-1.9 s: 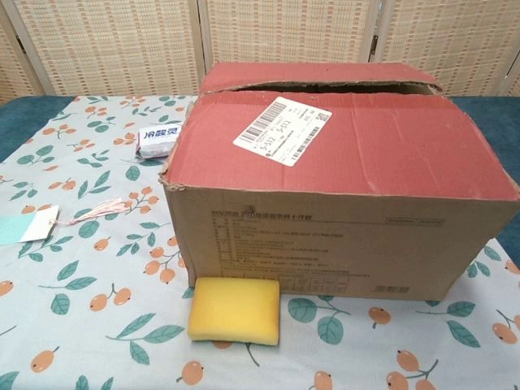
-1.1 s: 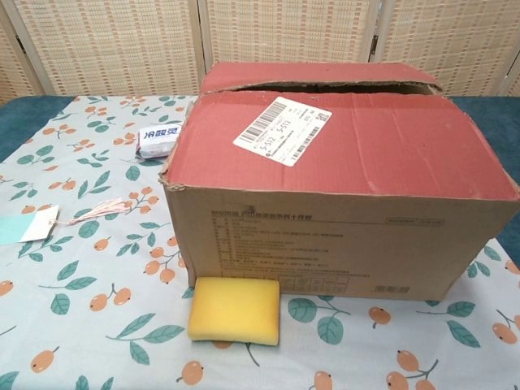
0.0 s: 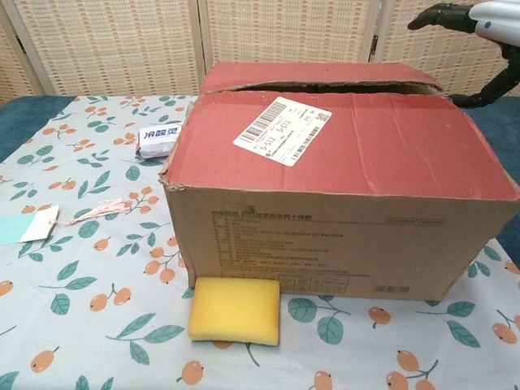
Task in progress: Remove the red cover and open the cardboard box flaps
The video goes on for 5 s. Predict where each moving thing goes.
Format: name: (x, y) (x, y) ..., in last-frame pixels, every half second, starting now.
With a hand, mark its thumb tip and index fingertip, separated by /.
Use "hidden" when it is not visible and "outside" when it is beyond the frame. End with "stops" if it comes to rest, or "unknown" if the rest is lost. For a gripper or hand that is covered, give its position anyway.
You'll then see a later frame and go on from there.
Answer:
cardboard box with red flaps: (331, 179) (331, 179) (328, 158) (328, 159) (331, 173) (331, 179) (331, 179) (331, 179) (331, 179) (337, 161) (332, 146)
right robot hand: (448, 99)/(409, 27) (424, 81)/(391, 8) (412, 26)/(390, 0) outside outside (447, 8)/(396, 0) (456, 43)/(390, 24) (458, 72)/(387, 46) (472, 76)/(395, 51) (484, 19)/(420, 9) outside

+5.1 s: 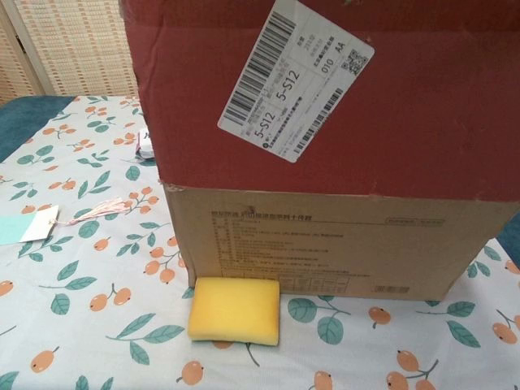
cardboard box with red flaps: (330, 143) (333, 236) (335, 229) (335, 229) (335, 229) (335, 229) (335, 229) (335, 229) (336, 227) (344, 216) (346, 225)
right robot hand: outside outside (505, 63)/(480, 28) (421, 94)/(377, 71) (325, 97)/(318, 91) (318, 79)/(317, 96) (306, 84)/(308, 105) (315, 87)/(325, 103) (344, 43)/(356, 71) (435, 0)/(427, 14) outside

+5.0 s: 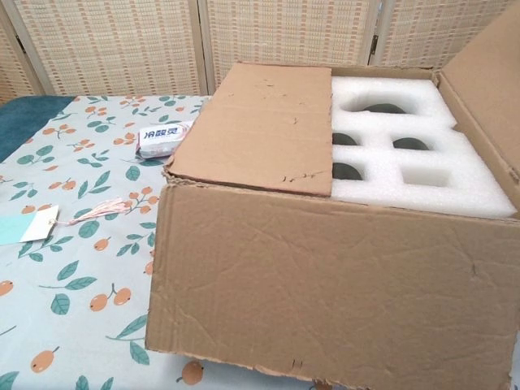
cardboard box with red flaps: (346, 224) (342, 231) (341, 232) (341, 232) (341, 232) (341, 232) (341, 232) (341, 232) (341, 232) (338, 230) (334, 227)
left robot hand: outside outside outside (93, 57)/(135, 99) (215, 46)/(235, 95) (289, 66)/(292, 115) (327, 64)/(327, 110) (337, 79)/(334, 123) (340, 93)/(333, 134) (328, 86)/(323, 125) (321, 41)/(322, 79)

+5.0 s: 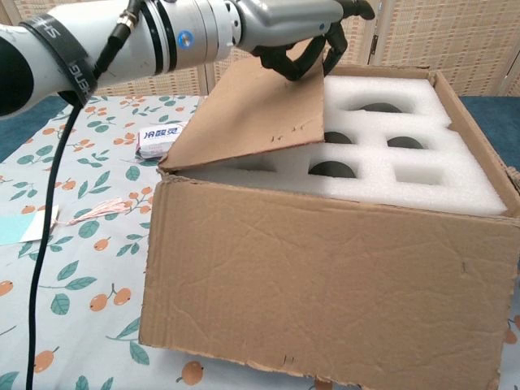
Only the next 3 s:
cardboard box with red flaps: (334, 227) (332, 224) (329, 220) (323, 216) (305, 207) (314, 221) (314, 221)
left robot hand: (321, 37)/(322, 76) (285, 0)/(290, 24) outside outside outside outside outside

